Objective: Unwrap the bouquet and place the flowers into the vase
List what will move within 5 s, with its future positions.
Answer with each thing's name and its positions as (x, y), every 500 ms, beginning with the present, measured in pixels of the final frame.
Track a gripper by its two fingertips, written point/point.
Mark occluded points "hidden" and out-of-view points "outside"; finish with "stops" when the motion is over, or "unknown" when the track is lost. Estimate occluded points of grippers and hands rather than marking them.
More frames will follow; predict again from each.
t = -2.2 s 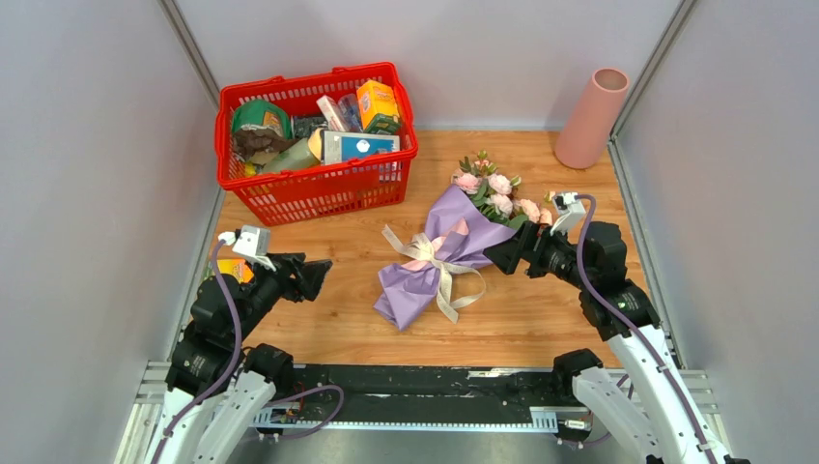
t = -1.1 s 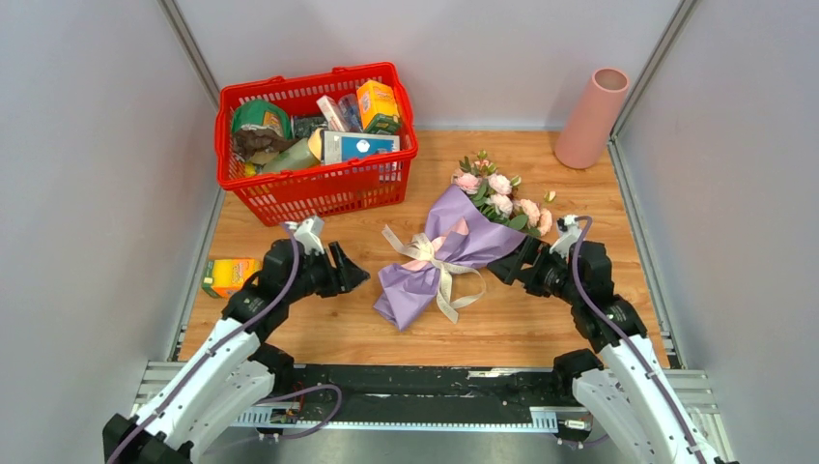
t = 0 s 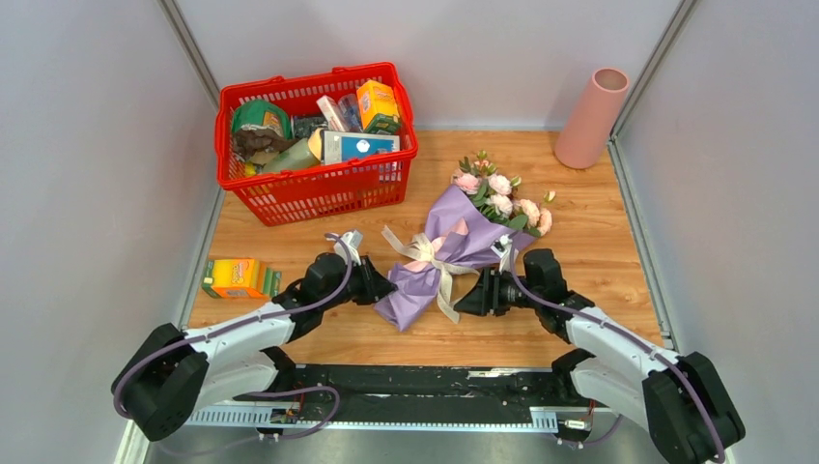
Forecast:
pink flower bouquet in purple paper: (461, 240) (461, 246) (460, 248) (462, 252) (466, 258) (474, 258) stops
cream ribbon: (436, 269) (433, 273) (433, 275) (438, 274) (443, 273) (447, 262) (451, 255) (455, 252) (454, 255) (452, 260) (449, 261)
robot's left gripper: (394, 286)/(396, 286) (400, 295)/(400, 295) (398, 300)/(398, 300) (395, 307)/(395, 307) (396, 315)/(396, 315) (405, 321)/(405, 321) (412, 325)/(412, 325) (413, 322)/(420, 323) (412, 281)/(432, 282) (420, 283)/(440, 285) (440, 289)/(440, 289)
robot's right gripper: (453, 307)/(463, 306) (434, 306)/(443, 303) (445, 290)/(445, 290) (461, 263)/(461, 263) (478, 210)/(478, 210) (495, 115)/(495, 115) (521, 95)/(521, 95) (520, 136)/(522, 137) (492, 236)/(506, 238) (483, 274)/(494, 276) (480, 282)/(490, 283)

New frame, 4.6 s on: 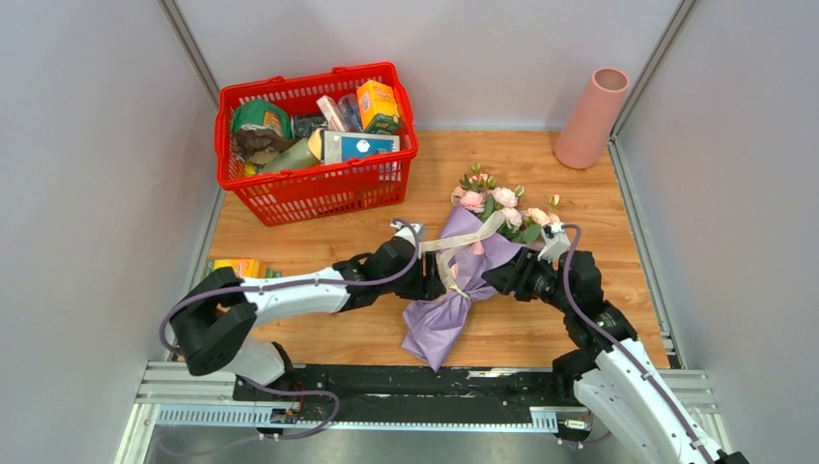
pink flower bouquet in purple paper: (480, 260) (479, 260) (478, 259) (477, 259) (474, 258) (462, 251) (458, 250) stops
cream ribbon: (452, 260) (448, 261) (445, 262) (441, 264) (439, 262) (437, 248) (429, 247) (420, 246) stops
robot's left gripper: (425, 287)/(444, 289) (439, 287)/(440, 287) (437, 279)/(447, 280) (428, 275)/(442, 277) (432, 271)/(432, 271) (426, 262)/(426, 262) (415, 257)/(415, 257) (386, 242)/(398, 243) (357, 266)/(376, 266) (361, 294)/(379, 293) (365, 301)/(367, 301)
robot's right gripper: (482, 275)/(493, 277) (480, 283)/(490, 285) (478, 282)/(489, 283) (478, 282)/(489, 283) (478, 282)/(489, 282) (462, 288)/(472, 285) (439, 283)/(447, 278) (431, 279)/(439, 273) (416, 274)/(425, 269) (415, 279)/(424, 274) (421, 275)/(423, 274)

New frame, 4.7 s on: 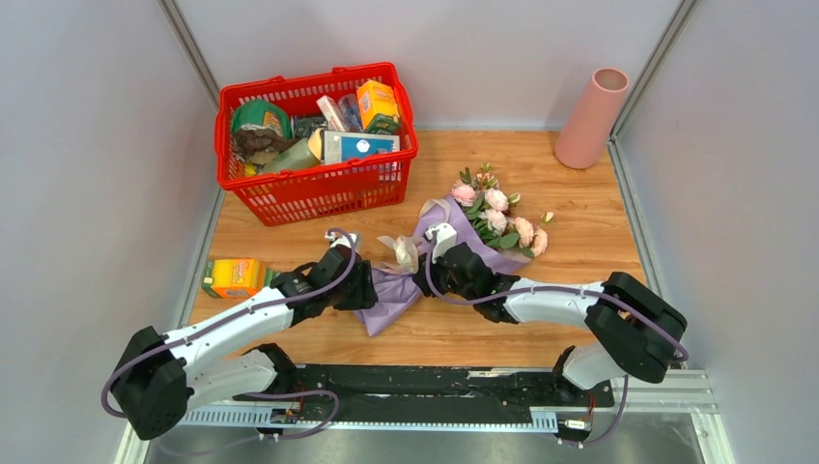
pink flower bouquet in purple paper: (454, 249) (455, 248) (456, 248) (457, 248) (459, 251) (461, 254) (463, 257) (470, 259) stops
cream ribbon: (415, 247) (418, 247) (422, 247) (424, 248) (420, 251) (415, 260) (415, 255) (409, 268) (408, 269) (408, 269) (414, 265)
robot's left gripper: (359, 299)/(376, 298) (365, 302)/(365, 302) (365, 303)/(365, 303) (367, 302)/(367, 302) (366, 278)/(386, 276) (406, 256)/(426, 258) (392, 260)/(393, 260) (344, 265)/(356, 263) (385, 305)/(405, 308) (393, 333)/(411, 334) (407, 343)/(420, 344)
robot's right gripper: (413, 278)/(421, 274) (429, 268)/(429, 268) (454, 263)/(454, 263) (474, 258)/(474, 258) (453, 274)/(453, 274) (450, 279)/(450, 279) (467, 276)/(467, 276) (474, 272)/(474, 272) stops

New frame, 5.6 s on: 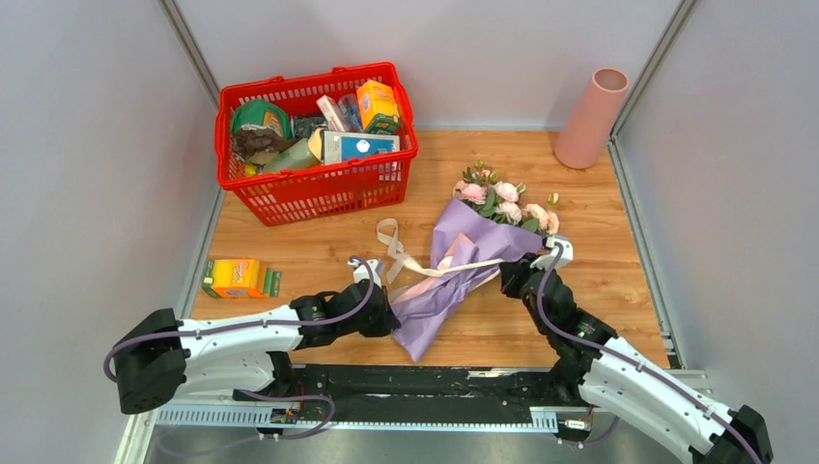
cream ribbon: (424, 259) (439, 263) (421, 265) (414, 273) (413, 273) (413, 273) (430, 258) (461, 240) (467, 231) (480, 215) (493, 198)
robot's left gripper: (398, 323)/(398, 323) (393, 318)/(393, 318) (387, 330)/(387, 330) (394, 332)/(394, 332) (396, 331)/(396, 331) (396, 331)/(396, 331) (389, 329)/(389, 329) (386, 326)/(386, 326) (385, 327)/(385, 327) (374, 324)/(374, 324) (373, 325)/(373, 325)
robot's right gripper: (502, 264)/(502, 264) (529, 247)/(529, 247) (477, 271)/(484, 270) (453, 261)/(465, 258) (419, 298)/(436, 284) (430, 293)/(437, 288) (490, 230)/(490, 230) (542, 183)/(542, 183) (505, 208)/(505, 208) (489, 194)/(489, 194) (525, 152)/(525, 152)

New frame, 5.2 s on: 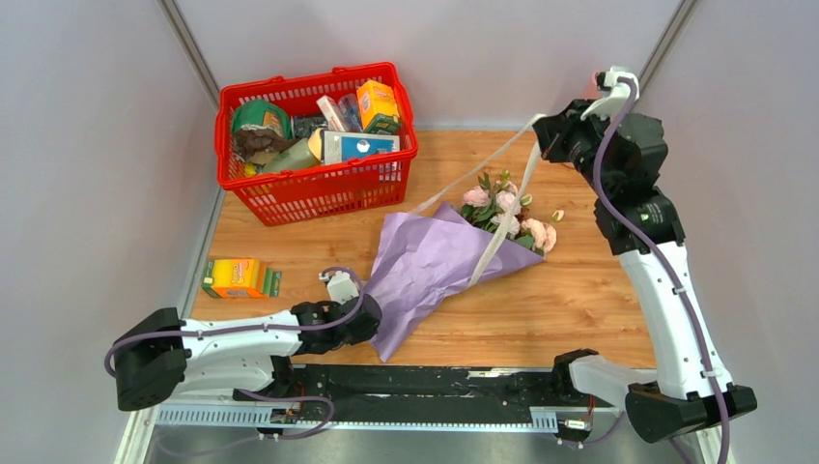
cream ribbon: (499, 190) (534, 155) (570, 131) (573, 150) (574, 153) (567, 170) (546, 193) (544, 197) (544, 200) (544, 199) (544, 192)
robot's left gripper: (372, 325)/(372, 325) (377, 324)/(377, 324) (383, 321)/(383, 321) (369, 301)/(392, 296) (347, 258)/(376, 262) (317, 254)/(348, 260) (297, 250)/(329, 254) (283, 250)/(315, 252) (282, 251)/(314, 253) (279, 252)/(310, 253) (269, 252)/(300, 250)
robot's right gripper: (536, 121)/(536, 121) (576, 50)/(576, 50) outside outside outside outside (554, 93)/(576, 99) (571, 171)/(592, 189) (583, 230)/(594, 247) (578, 245)/(587, 261) (583, 223)/(583, 223)

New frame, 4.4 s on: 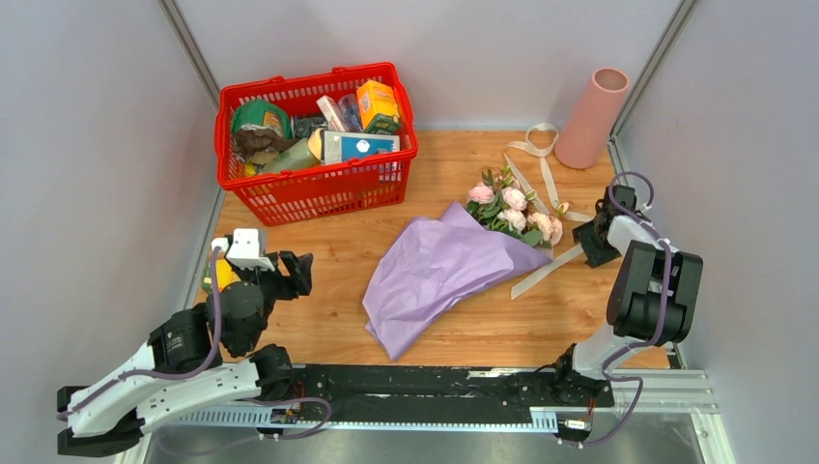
cream ribbon: (544, 200) (544, 193) (543, 188) (543, 187) (543, 187) (543, 187) (539, 184) (530, 165) (522, 149) stops
tall pink vase: (591, 119) (591, 119) (588, 114) (582, 104) stops
robot's left gripper: (279, 252)/(311, 253) (270, 252)/(301, 251) (274, 251)/(306, 250) (301, 256)/(332, 258) (323, 275)/(352, 278) (332, 300)/(361, 301) (335, 302)/(363, 302) (339, 298)/(366, 297) stops
robot's right gripper: (578, 243)/(588, 260) (585, 229)/(585, 229) (544, 162)/(544, 162) (529, 148)/(530, 148) (535, 143)/(551, 152) (529, 179)/(554, 188) (535, 172)/(537, 172) (520, 123)/(520, 123) (529, 48)/(537, 48) (523, 85)/(546, 88) (579, 47)/(606, 52)

